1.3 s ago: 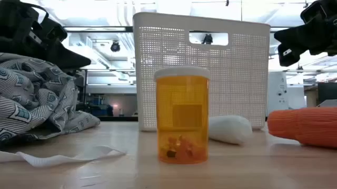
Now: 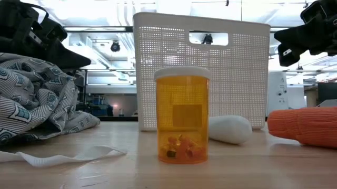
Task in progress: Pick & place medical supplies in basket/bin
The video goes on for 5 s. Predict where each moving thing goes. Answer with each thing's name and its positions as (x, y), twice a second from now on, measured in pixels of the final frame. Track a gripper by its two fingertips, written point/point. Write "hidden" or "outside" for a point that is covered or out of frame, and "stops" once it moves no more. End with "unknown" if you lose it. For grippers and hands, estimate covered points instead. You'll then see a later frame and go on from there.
robot's right gripper: (275, 36)/(275, 36) (275, 35)/(275, 35) (269, 36)/(269, 36) (272, 12)/(267, 23) outside outside outside outside outside outside outside

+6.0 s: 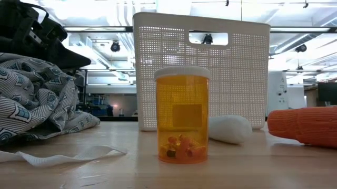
orange bandage roll: (305, 126) (305, 126) (305, 126) (305, 126) (305, 126) (305, 126) (305, 126) (305, 126) (305, 126) (309, 126) (309, 104)
robot's right gripper: outside outside (180, 56)/(180, 56) (175, 78)/(175, 78) (173, 72)/(177, 74) (169, 26)/(175, 34) outside outside (305, 47)/(300, 68) (318, 117)/(310, 126) (325, 112)/(315, 118)

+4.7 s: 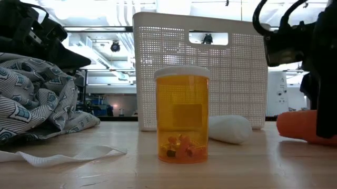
orange bandage roll: (310, 127) (309, 104) hidden (201, 7) hidden hidden hidden hidden hidden hidden hidden
robot's right gripper: (327, 140)/(319, 141) (282, 38)/(274, 53) outside (182, 30)/(188, 34) (179, 14)/(189, 29) outside outside/(228, 20) (257, 68)/(221, 85) (232, 89)/(219, 97) (201, 108)/(223, 116) (221, 137)/(235, 136)

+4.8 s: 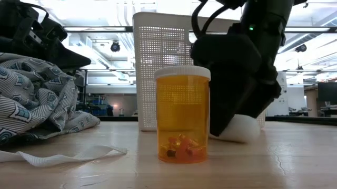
amber pill bottle with white cap: (182, 114) (182, 114) (182, 114) (182, 114) (182, 114) (182, 114) (182, 114) (183, 114) (183, 114) (183, 109) (171, 21)
robot's right gripper: (216, 135)/(236, 135) (234, 100)/(238, 105) outside (201, 6)/(203, 9) outside/(203, 13) outside outside/(165, 12) (205, 68)/(162, 87) (192, 102)/(159, 108) (182, 96)/(163, 102) outside/(163, 4)

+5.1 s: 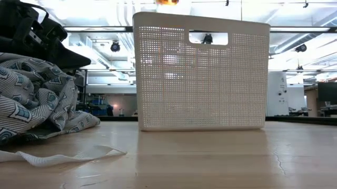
amber pill bottle with white cap: (167, 1) (181, 3) hidden hidden hidden hidden hidden hidden hidden hidden hidden
robot's right gripper: outside outside (183, 62)/(186, 65) (172, 84)/(177, 86) (169, 103)/(175, 104) (166, 96)/(177, 99) (177, 6)/(177, 19) outside/(239, 3) (276, 32)/(275, 33) (269, 47)/(269, 47) (269, 47)/(268, 47)

